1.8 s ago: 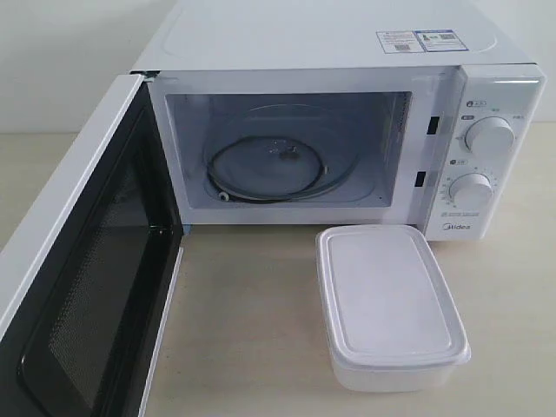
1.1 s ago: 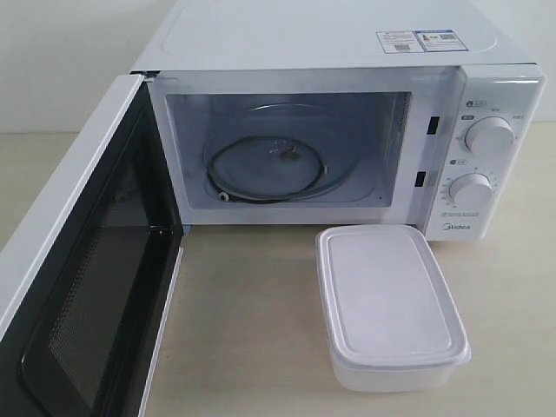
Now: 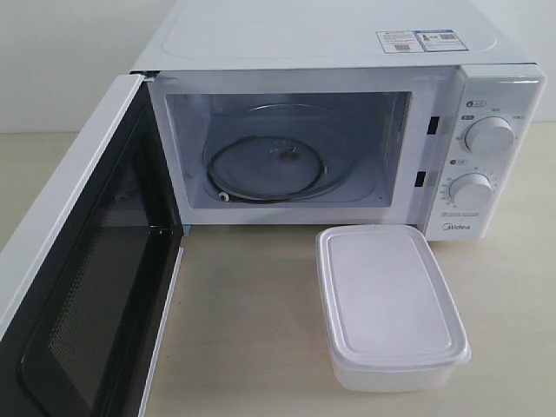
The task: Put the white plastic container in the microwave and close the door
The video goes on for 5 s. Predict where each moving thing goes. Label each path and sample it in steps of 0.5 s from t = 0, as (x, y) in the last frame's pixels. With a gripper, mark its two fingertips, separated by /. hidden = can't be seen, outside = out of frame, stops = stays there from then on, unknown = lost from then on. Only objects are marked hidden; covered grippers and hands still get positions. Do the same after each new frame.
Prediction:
white plastic container: (391, 308) (391, 308) (391, 308) (391, 308) (391, 308) (391, 308) (403, 315) (405, 317) (396, 320) (373, 327) (343, 334)
robot's right gripper: outside outside (528, 219)/(528, 219) (457, 258)/(457, 258) (459, 239)/(459, 240) (462, 246)/(462, 247) (425, 260)/(442, 278) (441, 217)/(458, 237) (458, 243)/(476, 264) (394, 292)/(415, 308) (378, 294)/(397, 313)

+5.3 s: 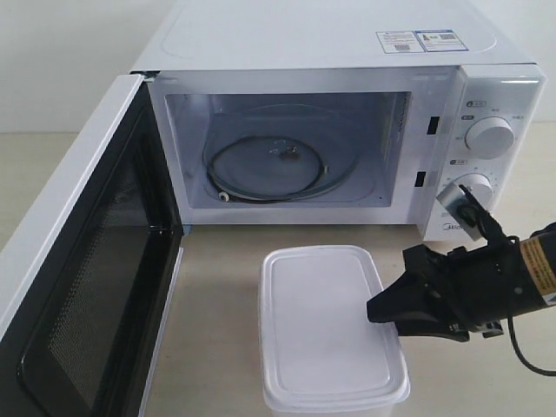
white plastic container: (331, 336) (324, 337) (321, 337) (317, 332) (300, 301) (275, 261) (281, 220) (307, 166) (276, 144) (272, 154) (271, 153)
robot's right gripper: (364, 310)/(385, 326) (368, 319)/(376, 324) (370, 320)/(374, 323) (367, 318)/(371, 321) (355, 297)/(359, 300) (338, 246)/(341, 250) (313, 227)/(317, 232) (334, 192)/(337, 198) (296, 151)/(299, 157) (286, 139)/(300, 165) (272, 191)/(272, 191)

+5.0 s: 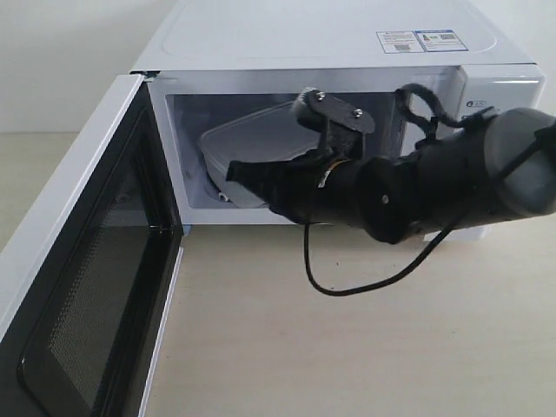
robot's right gripper: (272, 191)/(272, 191) (259, 174)/(259, 174) (275, 194)/(275, 194) (352, 211)/(352, 211) (364, 179)/(364, 179) (418, 147)/(418, 147) outside outside outside stops

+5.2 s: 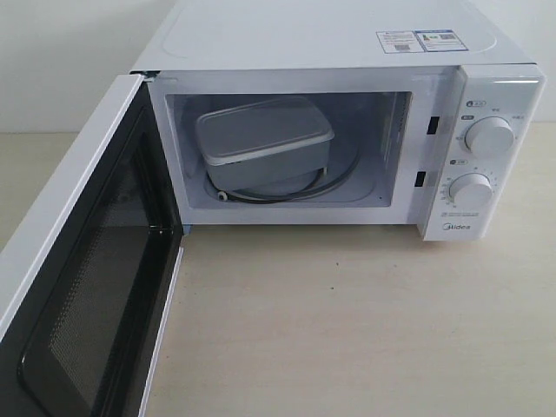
microwave door: (92, 275) (92, 275) (92, 275) (239, 246) (300, 193) (306, 181) (306, 180) (304, 176) (302, 174) (301, 171) (299, 167)
robot's left gripper: outside outside outside (148, 219)/(150, 219) (193, 129)/(195, 129) (222, 114)/(224, 114) (225, 114)/(227, 114) (222, 115)/(224, 115) (156, 147)/(159, 148) (111, 209)/(113, 210) (106, 215)/(109, 216)
robot's right gripper: outside outside outside outside outside outside outside outside outside (395, 118)/(395, 118) (362, 126)/(362, 126)

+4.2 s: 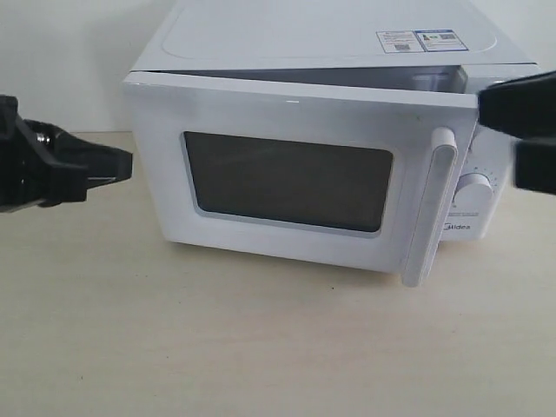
microwave door: (302, 174) (300, 170) (298, 166) (296, 162) (295, 159) stops
robot's left gripper: (134, 157)/(136, 158) (107, 216)/(110, 217) stops
robot's right gripper: (490, 105)/(490, 105) (375, 122)/(375, 122) (361, 111)/(362, 111) (369, 103)/(370, 103) (390, 106)/(391, 106) (391, 105)/(391, 105) (392, 77)/(392, 77) (437, 61)/(438, 61) outside outside outside

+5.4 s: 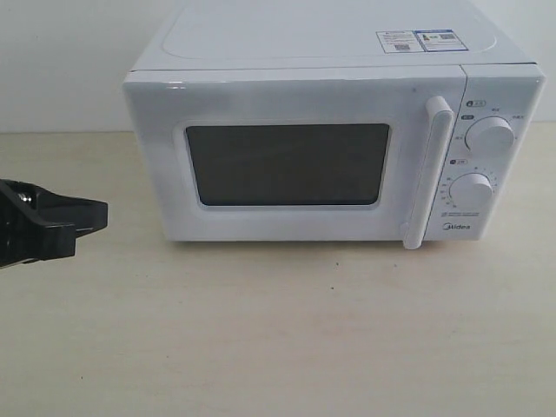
robot's left gripper: (106, 212)/(109, 213) (105, 212)/(108, 212) (105, 212)/(108, 212) (105, 212)/(108, 212) (104, 209)/(106, 210) outside outside outside outside outside outside

